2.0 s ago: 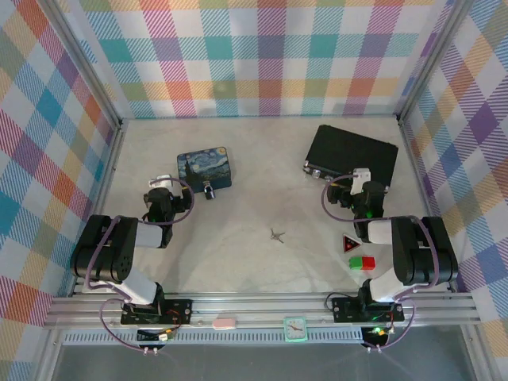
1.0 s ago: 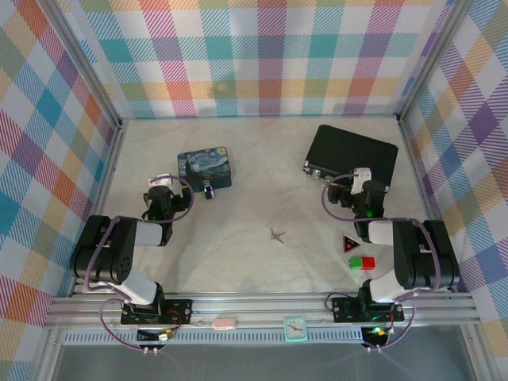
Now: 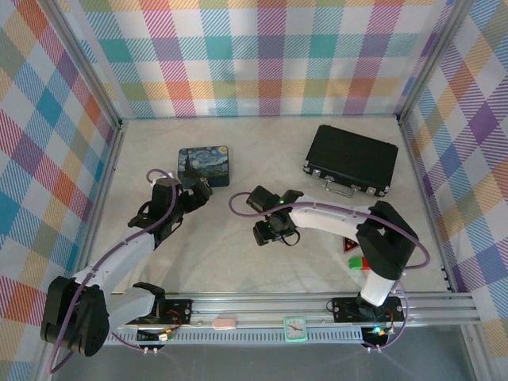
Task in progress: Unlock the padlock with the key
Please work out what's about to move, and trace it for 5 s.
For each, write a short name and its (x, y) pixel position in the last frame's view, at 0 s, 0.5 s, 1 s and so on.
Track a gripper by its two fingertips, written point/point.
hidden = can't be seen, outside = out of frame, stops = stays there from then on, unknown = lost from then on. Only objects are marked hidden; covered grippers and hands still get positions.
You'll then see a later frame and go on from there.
bunch of small keys: (277, 236) hidden hidden hidden (273, 204) (272, 202) (273, 186) stops
robot's left gripper: (178, 200)/(202, 189) (178, 201)/(202, 189) (186, 200)/(209, 188) (224, 198)/(241, 187) (258, 197)/(269, 190) (271, 195)/(272, 194) (271, 175)/(271, 175) (274, 172)/(274, 172) (274, 172)/(274, 172) (274, 170)/(274, 170) (255, 163)/(262, 159)
robot's right gripper: (263, 238)/(279, 233) (271, 237)/(279, 235) (281, 234)/(281, 234) (285, 216)/(285, 215) (277, 207)/(278, 207) (276, 204)/(277, 204) (284, 186)/(292, 186) (275, 183)/(278, 181) (273, 181)/(274, 180) (271, 182)/(271, 182) (273, 186)/(274, 186)

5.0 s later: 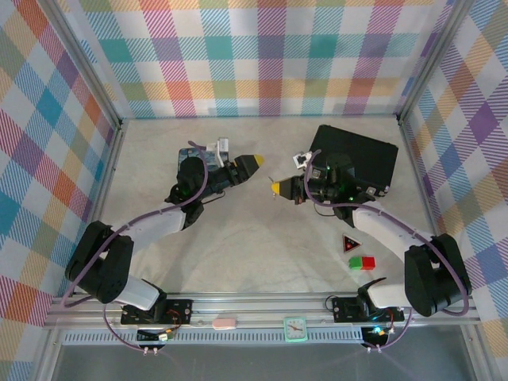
bunch of small keys: (273, 187) (274, 186) (272, 185) hidden hidden (271, 174) (275, 172) (273, 172) (271, 170) (271, 169) (273, 176)
robot's left gripper: (255, 163)/(262, 159) (266, 173)/(272, 166) (264, 179)/(271, 170) (264, 184)/(270, 175) (265, 183)/(267, 179) (265, 174)/(265, 174) (269, 163)/(269, 163) (268, 162)/(268, 162) (268, 161)/(268, 161) (268, 161)/(268, 161) (223, 158)/(235, 153)
robot's right gripper: (273, 186)/(274, 186) (273, 184)/(273, 184) (274, 188)/(274, 187) (272, 186)/(272, 186) (269, 183)/(269, 183) (266, 187)/(274, 177) (278, 169)/(284, 167) (272, 169)/(274, 167) (272, 166)/(272, 166) (272, 165)/(272, 165) (275, 174)/(275, 174)

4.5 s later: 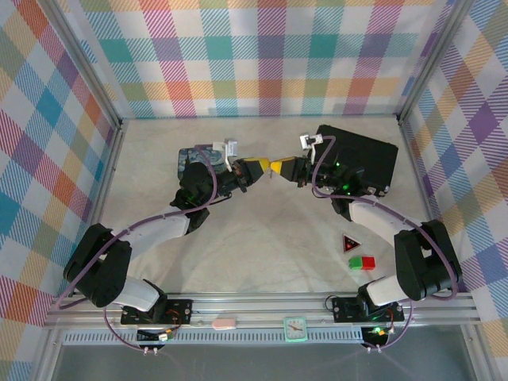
blue Starry Night tin box: (204, 167) (204, 167) (204, 167) (204, 167) (200, 165) (205, 164) (214, 162) (222, 163) (227, 163) stops
small padlock: hidden hidden hidden hidden hidden (218, 182) (224, 178) (230, 178) (234, 179) stops
bunch of small keys: (271, 169) (273, 176) (275, 183) (277, 186) (278, 186) (269, 195) (252, 201) (244, 194) (244, 191) (246, 192) (249, 193)
robot's left gripper: (268, 161)/(268, 161) (224, 158)/(236, 153) (193, 189)/(206, 182) (202, 192)/(212, 187) (206, 187)/(211, 185) (216, 185)/(218, 183) (225, 177)/(226, 175) (233, 180)/(234, 179) (236, 179)/(237, 177) stops
robot's right gripper: (272, 165)/(272, 165) (274, 173)/(274, 173) (277, 184)/(277, 184) (280, 185)/(280, 185) (280, 185)/(280, 185) (274, 194)/(274, 194) (252, 203)/(252, 203) (244, 188)/(244, 188) (247, 191)/(247, 191) (248, 191)/(248, 191) (251, 191)/(251, 191)

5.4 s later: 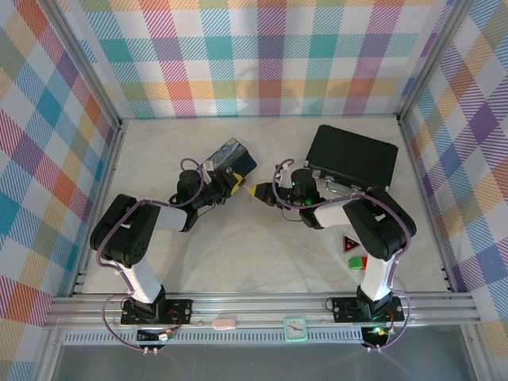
robot's right gripper: (251, 191)/(251, 191) (251, 190)/(251, 190) (249, 186)/(250, 186) (249, 186)/(249, 186) (250, 188)/(251, 188) (250, 188)/(250, 188) (251, 187)/(251, 187) (252, 182)/(252, 182) (253, 179)/(253, 179) (252, 183)/(252, 183) (251, 184)/(251, 184)

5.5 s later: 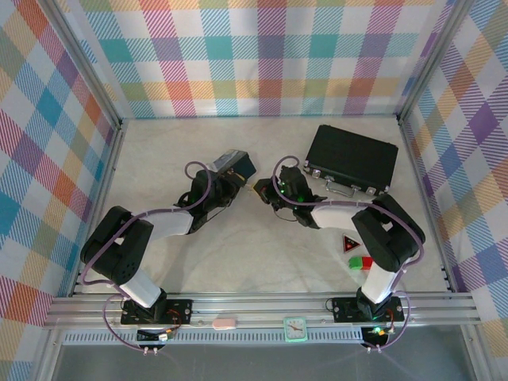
blue Starry Night tin box: (232, 170) (236, 169) (239, 170) (239, 171) (237, 171) (235, 168) (238, 168) (240, 168) (240, 168) (243, 170) (252, 178)
small padlock: (240, 179) (240, 177) (241, 175) (241, 175) (240, 175) (239, 173) (243, 176) (247, 178) (247, 178) (248, 183) (254, 199)
bunch of small keys: (251, 189) (251, 186) (251, 185) (250, 184) (248, 183) (246, 181) (251, 184) (254, 186) (255, 186) (257, 191) (261, 210)
robot's left gripper: (242, 182)/(243, 180) (244, 179)/(245, 178) (244, 178)/(244, 176) (243, 176)/(243, 174) (243, 178)/(244, 177) (242, 176)/(243, 174) (249, 182)/(249, 180) (250, 180)/(251, 178) (250, 177)/(251, 177) (251, 183)/(252, 182) (253, 204)/(255, 203)
robot's right gripper: (253, 187)/(253, 187) (253, 185)/(253, 186) (252, 184)/(252, 184) (250, 179)/(250, 180) (249, 181)/(249, 181) (247, 178)/(247, 178) (252, 182)/(253, 184) (254, 181)/(254, 181) (255, 181)/(255, 181) (256, 184)/(255, 188) (266, 189)/(272, 196)

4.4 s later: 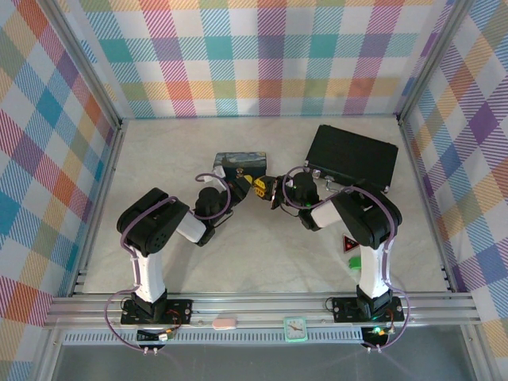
blue Starry Night tin box: (240, 167) (252, 178) stops
small padlock: (247, 179) (254, 198) (254, 200) hidden hidden hidden hidden (244, 202) stops
bunch of small keys: (256, 187) (261, 209) (261, 216) hidden hidden hidden hidden (245, 215) stops
robot's left gripper: (250, 179)/(251, 179) (254, 200)/(255, 199) (247, 209)/(254, 203) (208, 197)/(217, 186) (211, 195)/(219, 185) (215, 195)/(222, 186) (222, 197)/(229, 188) (236, 202)/(240, 196) (246, 198)/(249, 194) (247, 197)/(247, 197) (244, 195)/(244, 195)
robot's right gripper: (255, 181)/(254, 184) (263, 190)/(267, 197) (256, 199)/(267, 200) (243, 214)/(256, 208) (247, 212)/(257, 205) (253, 213)/(262, 207) (255, 207)/(257, 206) (253, 208)/(253, 208) (252, 211)/(252, 211) (254, 209)/(254, 209) (266, 181)/(280, 182)

